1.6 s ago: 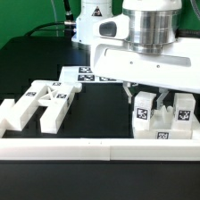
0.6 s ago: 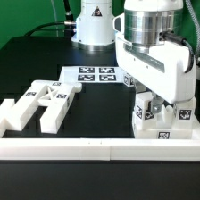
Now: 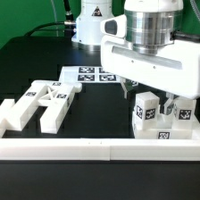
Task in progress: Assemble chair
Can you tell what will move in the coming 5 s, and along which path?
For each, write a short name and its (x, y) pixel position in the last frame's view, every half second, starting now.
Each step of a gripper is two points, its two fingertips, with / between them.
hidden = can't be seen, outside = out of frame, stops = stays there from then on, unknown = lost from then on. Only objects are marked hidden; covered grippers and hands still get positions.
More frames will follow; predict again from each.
white chair seat: (163, 126) (163, 126) (163, 126) (161, 126) (159, 126) (154, 126) (152, 126) stops
white chair leg: (147, 111) (147, 111) (147, 111) (146, 111) (143, 110) (137, 110) (134, 111) stops
white chair leg: (184, 111) (184, 111) (184, 111) (183, 112) (181, 113) (175, 116) (172, 118) stops
gripper: (133, 100)/(162, 112) (128, 103)/(164, 109) (126, 105)/(163, 106) (133, 107)/(154, 106) (135, 106)/(151, 107) (130, 105)/(145, 108) (125, 104)/(145, 109) (120, 101)/(155, 108) (119, 98)/(153, 104) (120, 102)/(153, 108) (117, 111)/(149, 118)

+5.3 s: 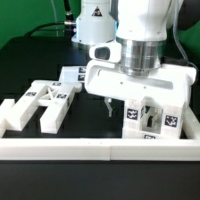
white chair seat: (152, 127) (152, 126) (151, 124) (153, 115) (155, 101) (149, 99) (144, 92) (140, 83) (138, 87) (136, 90) (132, 88)
white chair leg: (134, 111) (134, 110) (135, 107) (136, 98) (137, 84) (130, 90) (125, 91) (122, 87) (120, 92) (117, 97) (113, 100)
white chair leg: (172, 118) (172, 118) (172, 116) (174, 106) (177, 90) (170, 95) (164, 94) (159, 88) (157, 93) (153, 98) (146, 103)
gripper: (117, 117)/(148, 124) (122, 122)/(140, 126) (130, 122)/(131, 123) (131, 108)/(133, 108) (130, 98)/(132, 98) (125, 90)/(127, 90) (115, 85)/(116, 85) (113, 73)/(115, 73) (111, 77)/(113, 77) (110, 80)/(111, 80) (100, 79)/(118, 80)

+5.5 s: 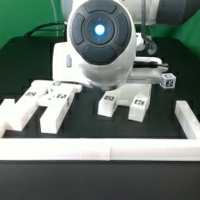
gripper: (93, 79)/(124, 80) (88, 80)/(119, 81) (79, 82)/(111, 82) (66, 89)/(100, 89) (45, 95)/(79, 94) (43, 95)/(77, 94) (41, 99)/(74, 99) (37, 109)/(70, 110) (37, 116)/(69, 117) (37, 116)/(68, 118) (39, 116)/(70, 118)

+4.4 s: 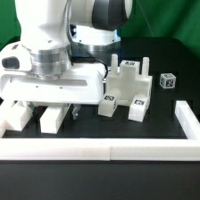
white chair backrest: (45, 103) (46, 103) (47, 103) (49, 101) (52, 75) (51, 67) (53, 62) (59, 42) (82, 37) (96, 36) (112, 41)
gripper: (37, 116)/(68, 118) (39, 116)/(69, 118) (51, 117)/(65, 118) (56, 118)/(69, 118) (59, 94)/(74, 93) (59, 82)/(75, 81) (56, 78)/(70, 79) (65, 56)/(79, 56) (84, 51)/(99, 51) (105, 48)/(120, 48) (110, 54)/(125, 54)

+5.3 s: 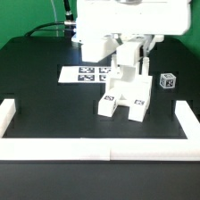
white chair seat: (129, 85) (129, 85) (129, 85) (129, 85) (129, 85) (129, 85) (129, 85) (128, 85) (126, 84) (125, 84) (124, 84)
white chair leg: (109, 102) (109, 102) (109, 102) (109, 102) (109, 102) (109, 102) (109, 102) (108, 102) (106, 101) (105, 100) (104, 101)
white chair leg: (138, 107) (138, 107) (138, 107) (138, 107) (138, 107) (138, 107) (138, 107) (137, 107) (135, 106) (133, 105) (132, 105)
white chair backrest: (121, 43) (128, 46) (130, 47) (131, 47) (133, 47) (134, 46) (131, 46) (130, 48) (129, 51) (127, 55) (126, 60)
gripper: (128, 55)/(142, 56) (132, 57)/(147, 58) (135, 57)/(149, 58) (135, 58)/(150, 59) (140, 58)/(154, 59) (141, 58)/(155, 59) (136, 57)/(150, 58) (136, 58)/(150, 59) (135, 60)/(148, 61) (132, 67)/(146, 68) (131, 72)/(144, 73)

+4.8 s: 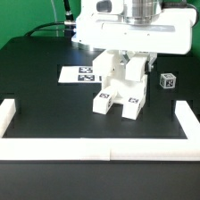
white chair seat: (124, 84) (123, 85) (122, 86) (120, 85) (118, 85) stops
white chair leg: (104, 100) (103, 101) (102, 102) (100, 102) (98, 101) stops
white chair leg: (132, 105) (132, 106) (132, 107) (129, 106) (127, 106) stops
white chair backrest: (126, 57) (125, 64) (124, 65) (122, 66) (121, 66) stops
gripper: (131, 69)/(145, 70) (130, 76)/(144, 78) (130, 78)/(144, 79) (126, 78)/(148, 80) (122, 78)/(152, 80) (121, 68)/(152, 69) (131, 43)/(163, 43) (143, 41)/(175, 42) (148, 37)/(178, 37) (146, 41)/(175, 41) (149, 43)/(175, 45)

